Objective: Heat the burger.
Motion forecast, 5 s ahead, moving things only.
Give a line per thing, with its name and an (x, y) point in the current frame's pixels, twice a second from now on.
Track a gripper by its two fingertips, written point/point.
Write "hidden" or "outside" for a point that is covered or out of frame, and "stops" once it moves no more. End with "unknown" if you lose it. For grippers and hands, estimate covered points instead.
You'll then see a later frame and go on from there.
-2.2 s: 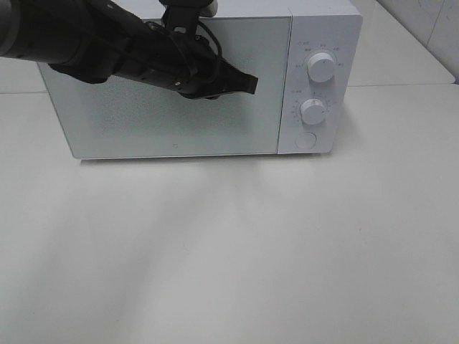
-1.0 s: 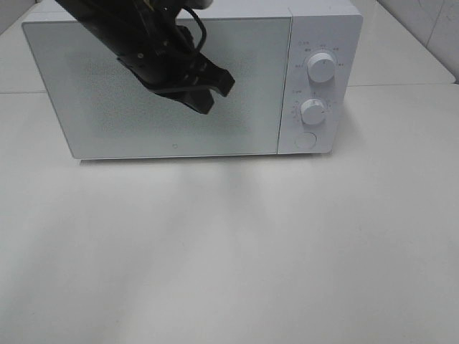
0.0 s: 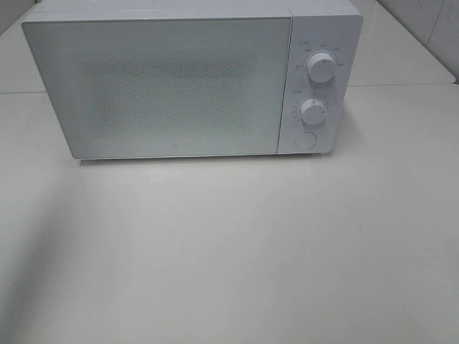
right gripper: outside outside outside outside outside outside (382, 63)/(439, 54) (359, 75)/(415, 67) (311, 98)/(364, 90) (295, 112)/(346, 104) (292, 109)/(342, 105)

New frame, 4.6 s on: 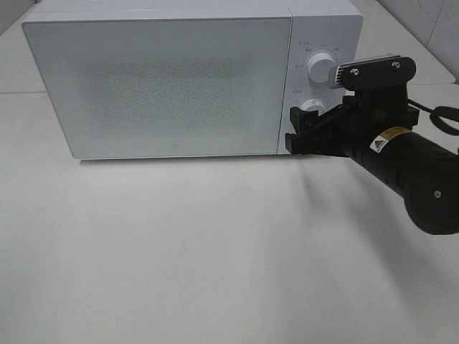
right gripper: (294, 115)/(344, 106) (292, 108)/(341, 105) (290, 114)/(337, 112) (288, 110)/(336, 110) (290, 106)/(337, 106) (289, 119)/(335, 118) (288, 119)/(333, 118) (288, 116)/(333, 115) (296, 113)/(328, 112) (300, 111)/(326, 113) (304, 105)/(323, 120)

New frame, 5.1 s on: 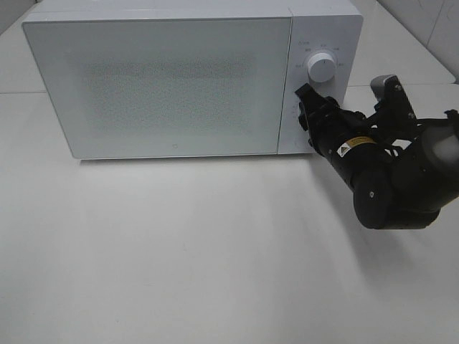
right gripper: (305, 104)/(322, 121) (312, 100)/(313, 125) (310, 95)/(310, 133) (304, 90)/(306, 137) (287, 102)/(300, 143) (279, 129)/(296, 156) (270, 155)/(291, 169) (285, 161)/(307, 166) (372, 152)/(419, 148) outside outside

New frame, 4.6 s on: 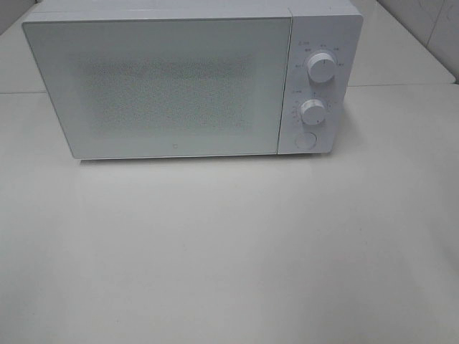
right gripper: outside outside outside outside outside outside outside (436, 142)/(458, 145) (426, 93)/(458, 95) (400, 82)/(445, 80) (328, 103)/(359, 102)

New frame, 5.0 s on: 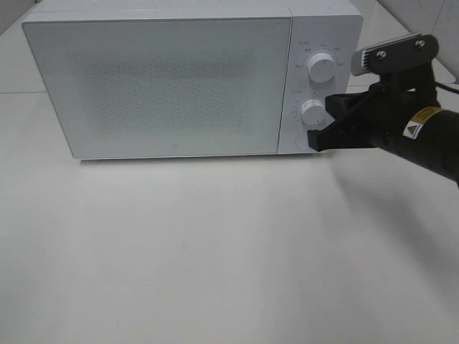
white microwave door: (168, 88) (168, 88) (168, 88) (168, 88) (168, 88) (168, 88) (168, 88) (168, 88) (168, 88) (165, 96) (146, 121)
right gripper: (328, 103)/(359, 102) (317, 114)/(337, 115) (305, 124)/(316, 128) (303, 120)/(307, 125) (319, 125)/(321, 130) (315, 136)/(317, 142) (303, 143)/(305, 148) (297, 142)/(298, 148) stops

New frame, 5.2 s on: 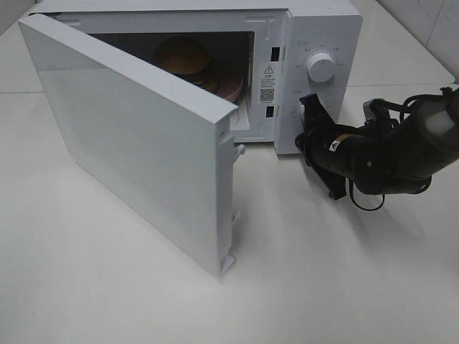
white microwave door: (134, 136) (118, 146) (103, 156) (100, 158) stops
right gripper: (297, 138)/(298, 144) (303, 135)/(306, 140) (309, 132)/(313, 136) (293, 134)/(300, 135) (311, 149)/(318, 150) (338, 169)/(345, 171) (339, 171)/(346, 174) (297, 154)/(304, 156) (251, 145)/(258, 147) (213, 149)/(220, 153) (194, 141)/(201, 144)

